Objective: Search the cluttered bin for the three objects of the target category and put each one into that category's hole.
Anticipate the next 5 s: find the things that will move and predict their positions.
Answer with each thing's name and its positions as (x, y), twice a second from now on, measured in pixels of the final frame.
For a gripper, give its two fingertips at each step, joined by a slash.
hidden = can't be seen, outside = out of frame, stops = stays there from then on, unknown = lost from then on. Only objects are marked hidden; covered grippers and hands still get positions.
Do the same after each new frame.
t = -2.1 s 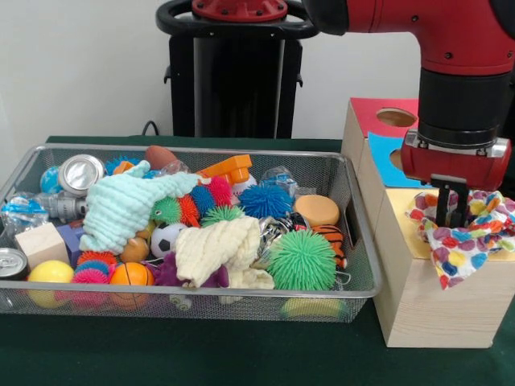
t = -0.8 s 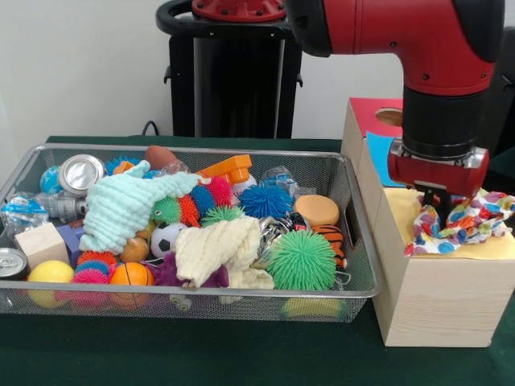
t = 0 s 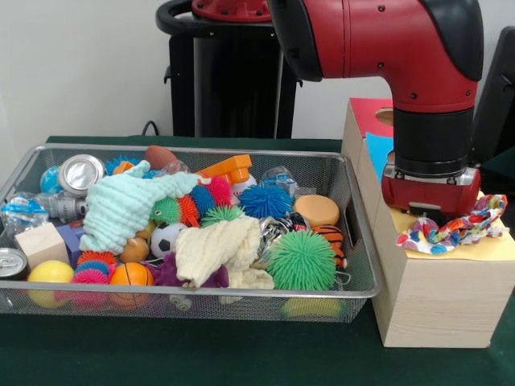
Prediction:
gripper: (424, 259)/(424, 259) (424, 260)/(424, 260) (425, 256)/(425, 256) (426, 215)/(426, 215) (409, 162)/(409, 162) (414, 144)/(414, 144) (496, 116)/(496, 116) outside (488, 142)/(488, 142) (447, 180)/(447, 180) (441, 210)/(441, 210)

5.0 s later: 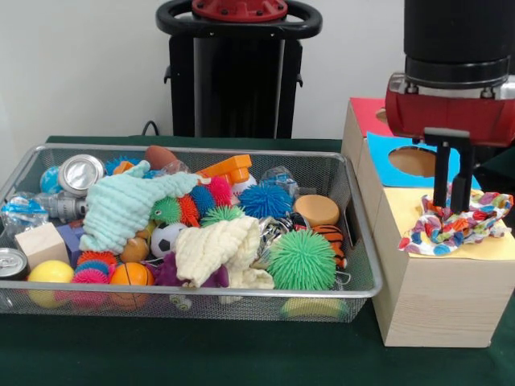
gripper: (441, 210)/(441, 210) (448, 218)/(448, 218) (455, 223)/(455, 223) (432, 241)/(432, 241) (414, 259)/(414, 259) (406, 266)/(406, 266) (404, 271)/(404, 271) (413, 273)/(413, 273) (417, 261)/(417, 261) (440, 233)/(440, 233) (449, 231)/(449, 231)

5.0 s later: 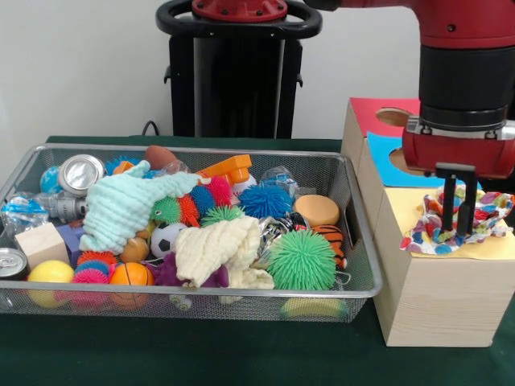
gripper: (449, 230)/(449, 230) (442, 236)/(442, 236) (420, 251)/(420, 251) (395, 272)/(395, 272) (389, 287)/(389, 287) (389, 285)/(389, 285) (392, 258)/(392, 258) (399, 237)/(399, 237) (398, 236)/(398, 236) (394, 233)/(394, 233) (396, 208)/(396, 208)

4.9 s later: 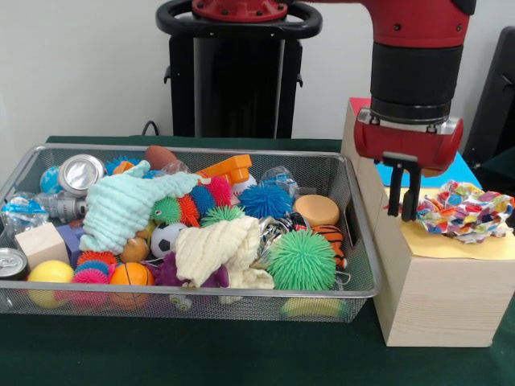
colorful polka-dot cloth: (459, 212) (460, 212) (461, 212) (467, 213) (472, 214) (472, 216) (472, 221) (473, 224) (473, 224) (472, 222) (470, 220)
gripper: (394, 218)/(394, 218) (398, 197)/(398, 197) (395, 203)/(395, 203) (405, 220)/(405, 220) (446, 218)/(446, 218) (446, 222)/(446, 222) (425, 266)/(425, 266) (422, 270)/(422, 270) (422, 268)/(422, 268) (421, 265)/(421, 265) (421, 262)/(421, 262)

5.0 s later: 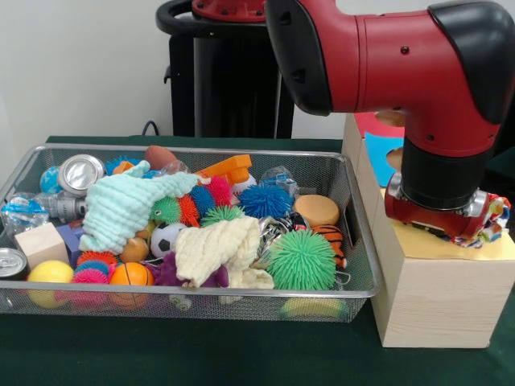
gripper: (421, 261)/(421, 261) (424, 254)/(424, 254) (431, 231)/(431, 231) (417, 220)/(417, 220) (413, 212)/(413, 212) (431, 199)/(431, 199) (471, 178)/(471, 178) (493, 181)/(455, 176) (483, 188)/(437, 181) (482, 194)/(436, 187) (489, 201)/(444, 195)

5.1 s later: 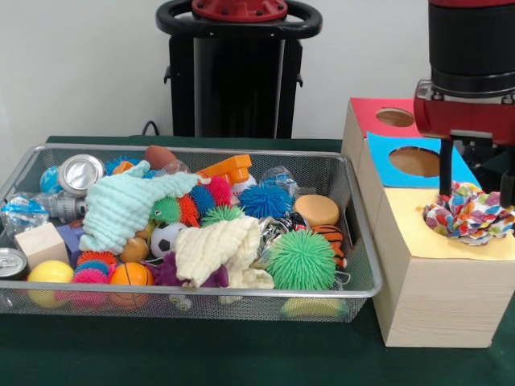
colorful polka-dot cloth: (471, 214) (471, 214) (471, 214) (471, 214) (472, 215) (472, 216) (469, 216) (468, 216) (468, 215) (463, 213) (452, 212)
gripper: (491, 202)/(447, 196) (490, 205)/(448, 199) (494, 204)/(453, 198) (491, 210)/(451, 205) (494, 219)/(455, 214) (473, 230)/(473, 230) (466, 231)/(466, 231) (464, 230)/(464, 230) (462, 229)/(462, 229) (450, 221)/(450, 221) (406, 213)/(406, 213)

